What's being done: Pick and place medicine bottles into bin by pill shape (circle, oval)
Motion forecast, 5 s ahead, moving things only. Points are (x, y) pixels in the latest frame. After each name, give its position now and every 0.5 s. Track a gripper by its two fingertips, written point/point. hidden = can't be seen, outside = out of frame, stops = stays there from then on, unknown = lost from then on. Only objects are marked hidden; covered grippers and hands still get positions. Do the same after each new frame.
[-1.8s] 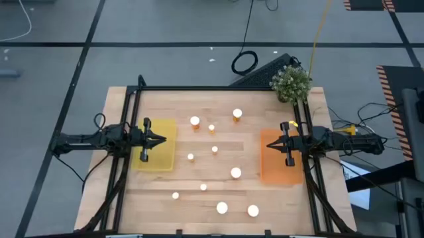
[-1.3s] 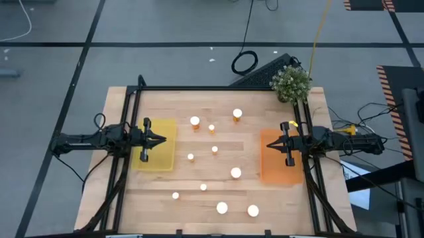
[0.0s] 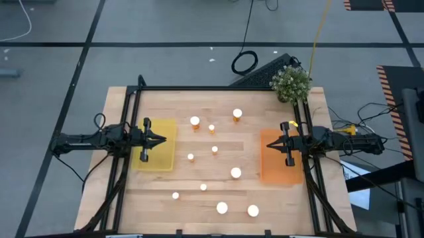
robot's left gripper: (167, 139)/(166, 141) (167, 140)/(166, 141) (167, 139)/(166, 141) (167, 139)/(166, 141) (166, 139)/(166, 140) (161, 132)/(161, 134) (161, 123)/(161, 125) (163, 120)/(162, 122) (167, 122)/(167, 124) (169, 122)/(168, 124) (176, 132)/(176, 134)
robot's right gripper: (266, 147)/(266, 147) (266, 147)/(266, 147) (266, 147)/(266, 147) (266, 147)/(266, 147) (266, 147)/(266, 147) (266, 147)/(266, 147) (266, 147)/(266, 147) (266, 145)/(266, 145) (271, 133)/(271, 133) (268, 129)/(268, 129) (262, 129)/(262, 129)

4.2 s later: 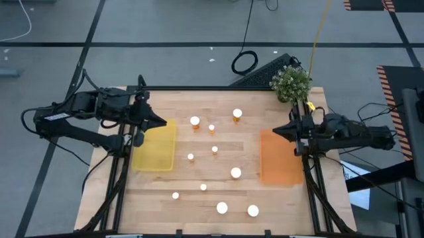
robot's left gripper: (167, 122)/(167, 124) (171, 124)/(171, 126) (179, 138)/(179, 139) (186, 148)/(186, 154) (193, 150)/(192, 160) (192, 153)/(192, 162) (192, 151)/(192, 161) (191, 151)/(191, 160) (192, 151)/(192, 160) (192, 152)/(192, 162) (192, 154)/(192, 164)
robot's right gripper: (272, 130)/(272, 130) (263, 129)/(263, 129) (260, 130)/(260, 130) (256, 135)/(256, 135) (252, 143)/(252, 143) (251, 149)/(251, 149) stops

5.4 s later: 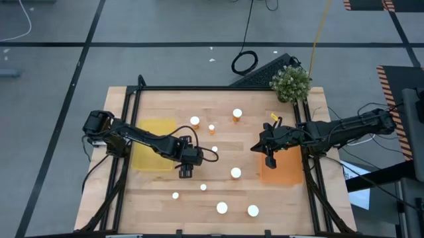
robot's left gripper: (192, 154)/(192, 163) (192, 153)/(192, 162) (192, 155)/(192, 160) (192, 153)/(192, 159) (185, 141)/(185, 147) (175, 124)/(176, 131) (161, 119)/(163, 124) (161, 127)/(163, 132) (156, 122)/(159, 126) (153, 120)/(158, 123) (153, 122)/(158, 124)

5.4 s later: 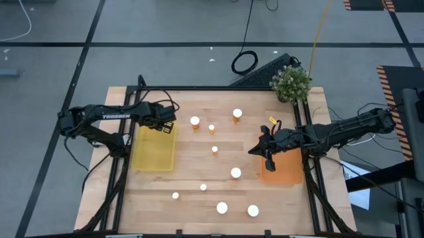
robot's left gripper: (153, 123)/(158, 124) (152, 125)/(157, 127) (150, 125)/(158, 128) (152, 122)/(160, 126) (158, 120)/(166, 125) (183, 118)/(190, 125) (190, 122)/(196, 130) (204, 131)/(208, 140) (214, 143)/(216, 153) stops

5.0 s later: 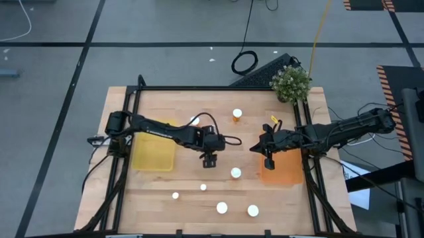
robot's left gripper: (215, 142)/(216, 154) (215, 142)/(216, 154) (216, 143)/(217, 154) (215, 146)/(216, 152) (214, 145)/(215, 151) (208, 141)/(209, 146) (195, 136)/(197, 142) (188, 137)/(190, 143) (174, 129)/(177, 135) (163, 128)/(166, 133) (165, 128)/(168, 133)

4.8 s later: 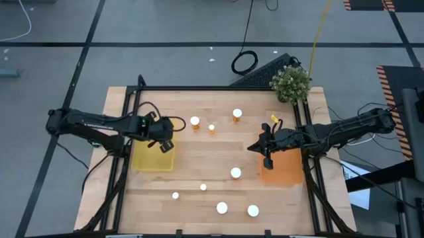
robot's left gripper: (166, 129)/(169, 133) (166, 128)/(169, 133) (165, 129)/(168, 134) (166, 130)/(168, 134) (165, 130)/(168, 134) (165, 127)/(169, 134) (165, 124)/(170, 132) (179, 119)/(184, 127) (195, 121)/(198, 130) (210, 122)/(211, 132) (209, 119)/(211, 131)

